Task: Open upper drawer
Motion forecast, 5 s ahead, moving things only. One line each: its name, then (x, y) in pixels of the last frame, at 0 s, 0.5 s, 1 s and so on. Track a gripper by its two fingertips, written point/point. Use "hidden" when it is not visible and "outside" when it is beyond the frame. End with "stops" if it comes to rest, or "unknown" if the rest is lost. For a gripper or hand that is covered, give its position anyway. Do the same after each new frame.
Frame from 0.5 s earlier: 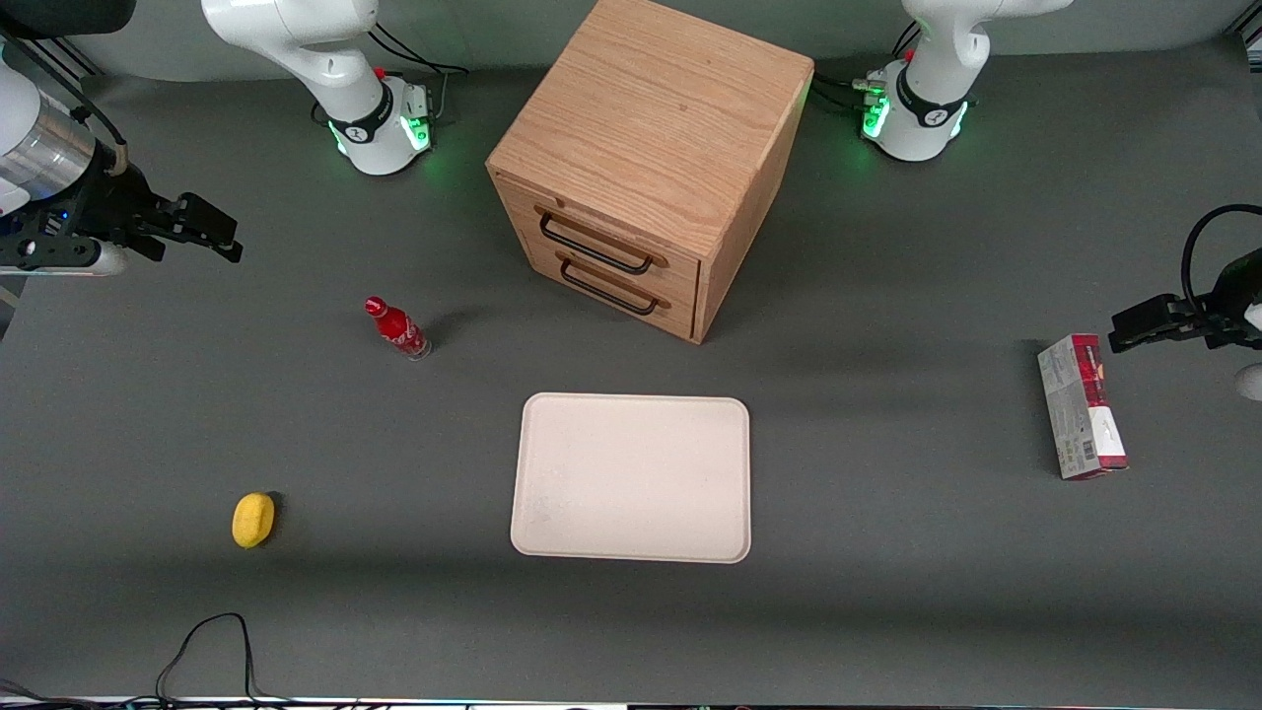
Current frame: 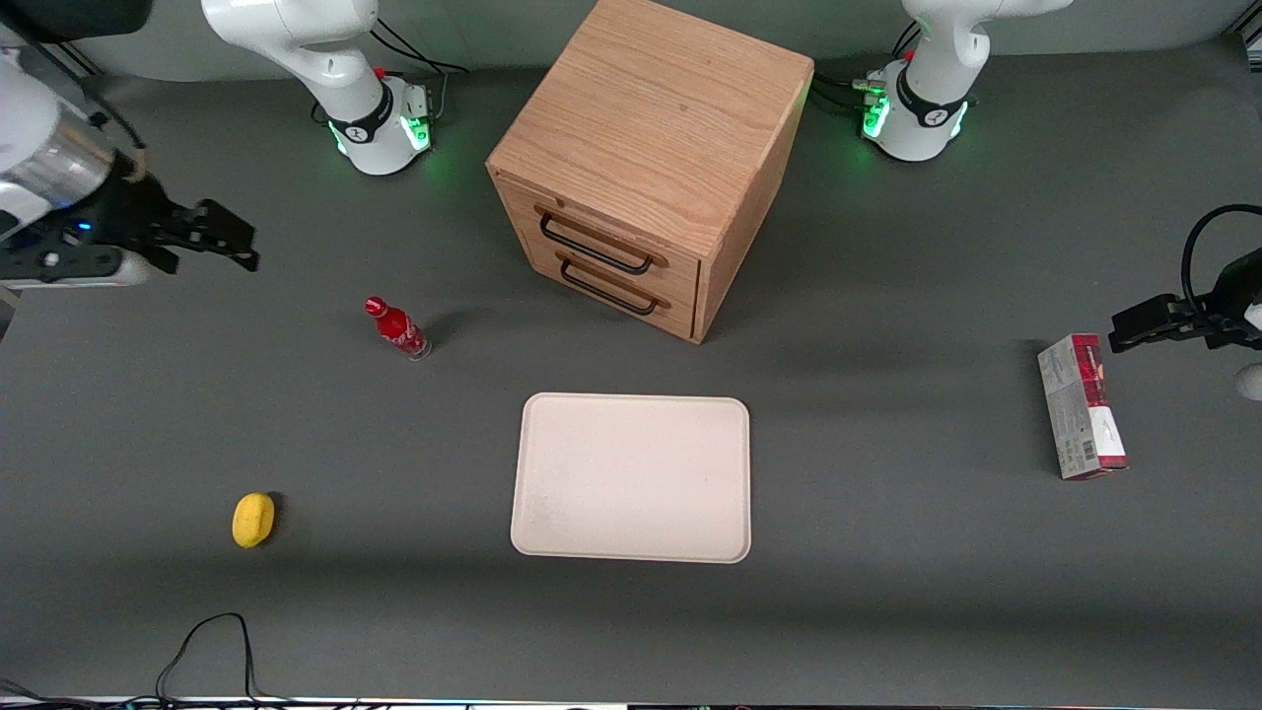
wooden upper drawer with black handle: (633, 164) (633, 164) (633, 164) (633, 164) (633, 164) (633, 164) (617, 195) (586, 260) (564, 304) stops
gripper: (178, 266)/(252, 264) (409, 245)/(479, 207) (530, 233)/(572, 175) (566, 270)/(595, 211) (569, 290)/(594, 232) (569, 306)/(593, 250) (551, 334)/(573, 277) (497, 401)/(521, 343) (469, 444)/(497, 387) (459, 439)/(488, 380) (340, 408)/(392, 349)

